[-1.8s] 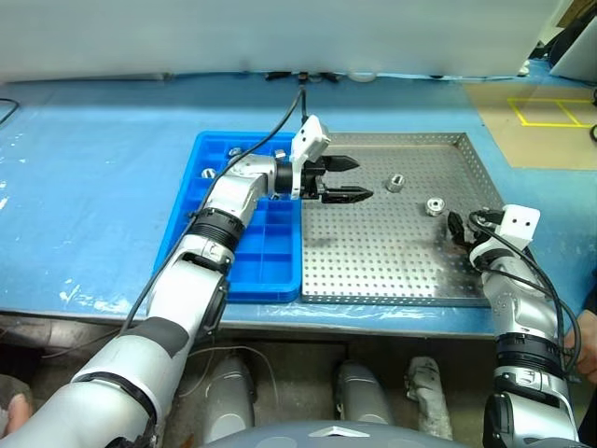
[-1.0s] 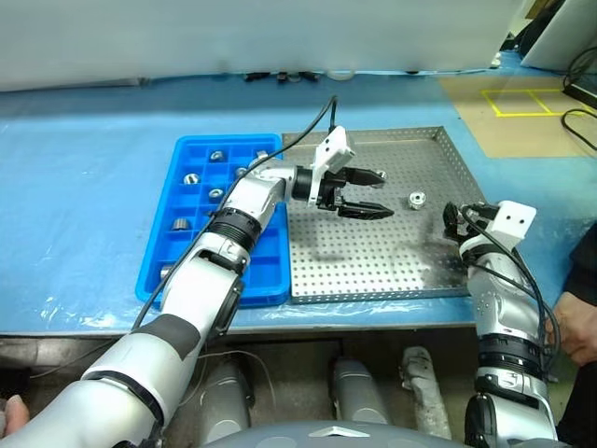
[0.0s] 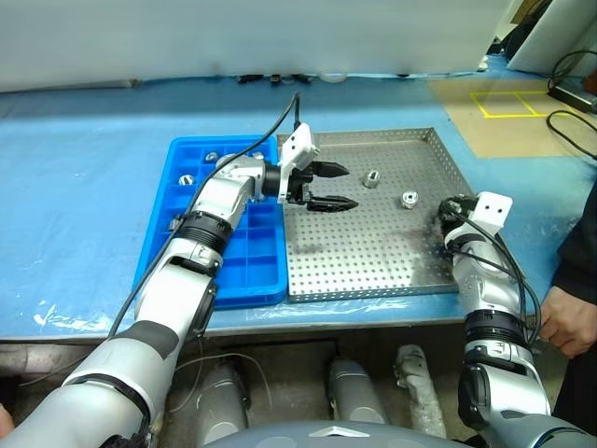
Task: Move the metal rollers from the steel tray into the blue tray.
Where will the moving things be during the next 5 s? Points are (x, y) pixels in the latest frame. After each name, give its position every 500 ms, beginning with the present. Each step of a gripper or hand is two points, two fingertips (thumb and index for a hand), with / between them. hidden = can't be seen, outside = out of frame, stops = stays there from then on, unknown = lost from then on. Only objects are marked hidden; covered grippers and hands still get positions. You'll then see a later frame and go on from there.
metal roller: (461, 201) (390, 169) (328, 139) (307, 114) (310, 139) (304, 149) (275, 161) (244, 203) (245, 221) (254, 231) (258, 235)
metal roller: (409, 199) (376, 158) (346, 120) (327, 89) (327, 117) (329, 130) (332, 144) (327, 182) (322, 191) (319, 190) (303, 191)
metal roller: (371, 178) hidden hidden hidden hidden hidden hidden (407, 186) stops
left gripper: (350, 173)/(358, 204) (304, 155)/(317, 184) (265, 142)/(282, 168) (282, 140)/(302, 164) (303, 143)/(320, 159) (306, 142)/(319, 156) (277, 154)/(289, 169) (246, 196)/(256, 211) (246, 214)/(257, 228) (251, 215)/(263, 236) (234, 190)/(247, 212)
right gripper: (445, 201)/(466, 197) (384, 158)/(403, 152) (331, 118)/(347, 111) (312, 85)/(326, 79) (312, 114)/(326, 108) (313, 127)/(327, 121) (316, 142)/(330, 136) (312, 182)/(326, 173) (307, 193)/(321, 182) (304, 192)/(318, 181) (288, 194)/(302, 182)
hand (resting) on the right: (562, 349)/(540, 334) (568, 360)/(555, 347) (576, 374)/(570, 361) (572, 387)/(577, 373) (580, 379)/(571, 377) (581, 373)/(567, 376) (580, 373)/(566, 376) (577, 370)/(562, 373) stops

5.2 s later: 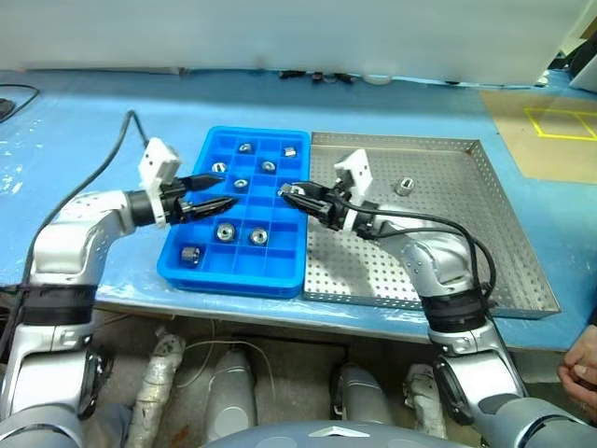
metal roller: (258, 236) (272, 229) (269, 230) (268, 231) (270, 231) (261, 232) (250, 234) (238, 236) (242, 235) (248, 234) (249, 233)
metal roller: (296, 192) (275, 191) (304, 227) (303, 217) (299, 224) (291, 229) (283, 235) (273, 239) (276, 239) (282, 238) (283, 237)
metal roller: (405, 187) (431, 196) (426, 194) (421, 193) (418, 192) (410, 190) (400, 186) (385, 182) (392, 183) (395, 184) (384, 183)
left gripper: (225, 178)/(239, 200) (188, 201)/(209, 219) (209, 194)/(231, 212) (221, 189)/(239, 209) (224, 190)/(242, 211) (254, 178)/(271, 198) (291, 161)/(306, 181) (328, 144)/(342, 166) (292, 141)/(306, 161) (266, 137)/(283, 156) (258, 142)/(275, 161)
right gripper: (281, 195)/(294, 183) (263, 195)/(274, 182) (293, 231)/(303, 217) (290, 221)/(301, 207) (288, 229)/(299, 216) (322, 214)/(340, 204) (367, 196)/(394, 190) (408, 192)/(440, 192) (392, 177)/(417, 173) (379, 174)/(402, 168) (368, 179)/(387, 172)
hand (resting) on the right: (575, 370)/(559, 371) (588, 401)/(578, 401) (586, 396)/(575, 396) (584, 388)/(571, 390) (583, 386)/(568, 386) (579, 378)/(567, 384) (573, 368)/(566, 382) (576, 367)/(568, 355) (568, 360)/(556, 357) (569, 361)/(557, 358) (558, 356)/(551, 352)

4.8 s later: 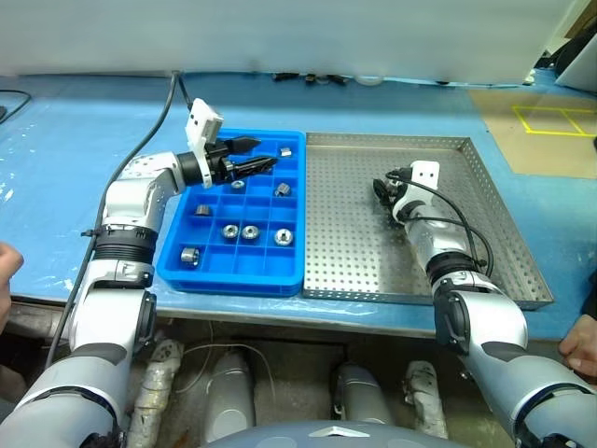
metal roller: (250, 232) (248, 233) (248, 233) (254, 231) (257, 230) (259, 233) (259, 233) (260, 232) (299, 213) (404, 202) hidden
metal roller: (392, 186) (368, 178) (340, 176) (314, 210) (302, 233) (301, 237) (306, 236) (310, 236) (313, 236) (311, 232) (270, 184)
left gripper: (261, 141)/(278, 160) (251, 145)/(268, 164) (236, 152)/(252, 170) (215, 161)/(234, 177) (204, 167)/(225, 183) (218, 164)/(237, 181) (227, 158)/(245, 175) (231, 155)/(249, 171) (235, 154)/(252, 171) (235, 154)/(252, 172) (189, 148)/(212, 161)
right gripper: (375, 180)/(395, 173) (353, 177)/(371, 170) (326, 180)/(341, 169) (302, 217)/(315, 203) (291, 243)/(303, 227) (291, 247)/(303, 230) (295, 245)/(307, 229) (300, 245)/(311, 229) (302, 245)/(314, 229) (299, 241)/(312, 225) (259, 193)/(271, 178)
hand (reaching) on the right: outside outside (576, 253)/(558, 238) (371, 238)/(359, 230) (261, 238)/(254, 227) (264, 242)/(255, 227) (256, 240)/(256, 226) (258, 239)/(256, 226) (300, 218)/(293, 207) (425, 213)/(405, 202) (585, 293)/(571, 278)
hand (resting) on the right: (569, 362)/(560, 351) (536, 345)/(534, 355) (516, 323)/(525, 363) (525, 329)/(535, 376) (536, 331)/(544, 378) (537, 330)/(546, 380) (544, 333)/(552, 378) (548, 333)/(555, 376) (548, 332)/(556, 375) (551, 336)/(559, 375) (555, 383)/(575, 401)

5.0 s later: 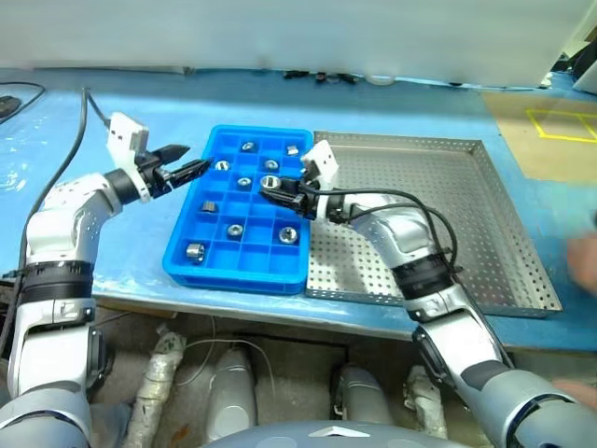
metal roller: hidden (402, 217) (397, 215) (391, 214) (383, 212) (385, 208) (385, 203) (338, 203) (290, 218) (261, 237) (260, 251)
metal roller: (271, 184) (259, 193) (258, 198) (256, 202) (252, 206) (252, 207) (251, 208) (253, 209) (263, 207) (276, 205) (278, 204)
left gripper: (190, 147)/(213, 161) (175, 158)/(200, 172) (219, 157)/(241, 172) (263, 156)/(282, 172) (305, 155)/(322, 173) (304, 155)/(320, 173) (301, 156)/(317, 175) (265, 162)/(282, 180) (227, 180)/(245, 199) (203, 208)/(223, 225) (217, 191)/(236, 208)
right gripper: (259, 192)/(271, 177) (250, 202)/(260, 188) (291, 195)/(310, 183) (333, 188)/(360, 178) (369, 186)/(404, 176) (371, 197)/(399, 190) (373, 203)/(392, 196) (330, 209)/(343, 197) (282, 229)/(294, 212) (255, 247)/(264, 230) (275, 220)/(285, 201)
hand (reaching) on the right: (588, 287)/(572, 271) (554, 369)/(565, 381) (555, 366)/(565, 370) (556, 363)/(565, 359) (553, 356)/(562, 347) (553, 356)/(562, 347) (553, 356)/(562, 347) (557, 362)/(566, 353) (567, 377)/(575, 368) (578, 397)/(589, 386) (579, 398)/(590, 388)
hand (resting) on the right: (554, 383)/(575, 401) (563, 383)/(578, 401) (564, 379)/(579, 399) (565, 376)/(580, 397) (562, 370)/(578, 394) (561, 368)/(578, 394) (560, 368)/(578, 394) (562, 374)/(580, 398) (570, 389)/(585, 408) (581, 409)/(592, 421) (583, 409)/(594, 419)

